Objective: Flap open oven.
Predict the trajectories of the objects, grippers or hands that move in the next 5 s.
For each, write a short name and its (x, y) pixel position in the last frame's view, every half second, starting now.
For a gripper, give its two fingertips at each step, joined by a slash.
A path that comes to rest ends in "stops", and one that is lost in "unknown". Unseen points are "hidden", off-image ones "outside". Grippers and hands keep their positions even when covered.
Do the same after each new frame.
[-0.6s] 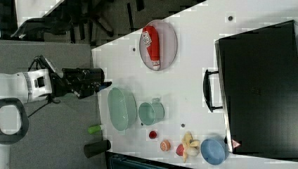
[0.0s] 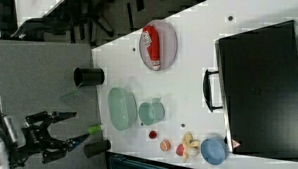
oven door with black handle: (221, 91) (221, 91) (221, 91) (221, 91) (221, 91) (221, 91) (221, 91) (221, 91) (220, 90) (216, 90) (211, 89)
black robot gripper: (76, 113)/(89, 134) (100, 119)/(106, 128) (123, 116)/(126, 121) (146, 108)/(149, 112) (168, 100)/(173, 103) (192, 96)/(197, 99) (205, 96)/(210, 98) (211, 96)/(215, 97) (215, 95)/(218, 95) (208, 92)/(211, 92) (200, 90)/(202, 90)

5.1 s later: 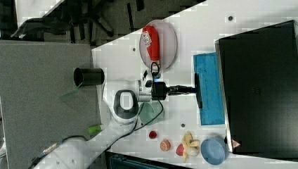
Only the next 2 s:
black robot gripper: (197, 90)/(200, 90) (199, 91)/(201, 91) (200, 92)/(202, 92) (181, 87)/(183, 88) (148, 78)/(150, 81)

